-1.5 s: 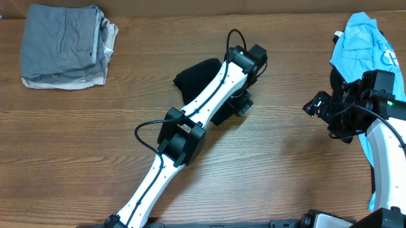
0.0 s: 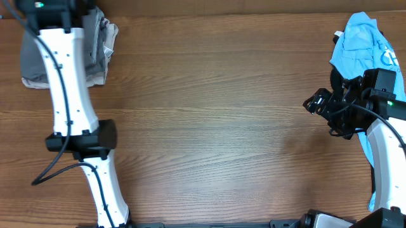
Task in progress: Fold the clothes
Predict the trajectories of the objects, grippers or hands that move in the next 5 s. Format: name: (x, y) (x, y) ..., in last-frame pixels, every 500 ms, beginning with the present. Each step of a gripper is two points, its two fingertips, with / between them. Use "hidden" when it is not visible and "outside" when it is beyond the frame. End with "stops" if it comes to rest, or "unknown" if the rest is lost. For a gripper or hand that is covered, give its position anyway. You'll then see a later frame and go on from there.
robot's left gripper: outside (9, 12)/(10, 12) (25, 22)/(27, 22) outside/(112, 2) outside/(154, 1) outside stops
robot's right gripper: (304, 104)/(328, 122) (302, 100)/(324, 118) (301, 100)/(324, 118) (301, 100)/(323, 119) (315, 93)/(343, 110) (341, 84)/(377, 101) (320, 78)/(360, 79) (290, 118)/(325, 110) (282, 132)/(314, 125) stops

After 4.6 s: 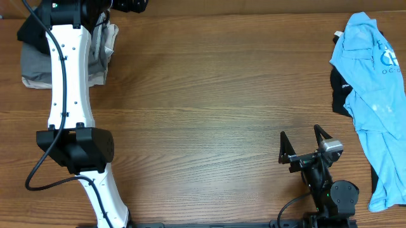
robot's left gripper: outside outside (113, 23)/(150, 31) (106, 99)/(145, 110) (104, 128)/(141, 132) (116, 132)/(151, 137) stops

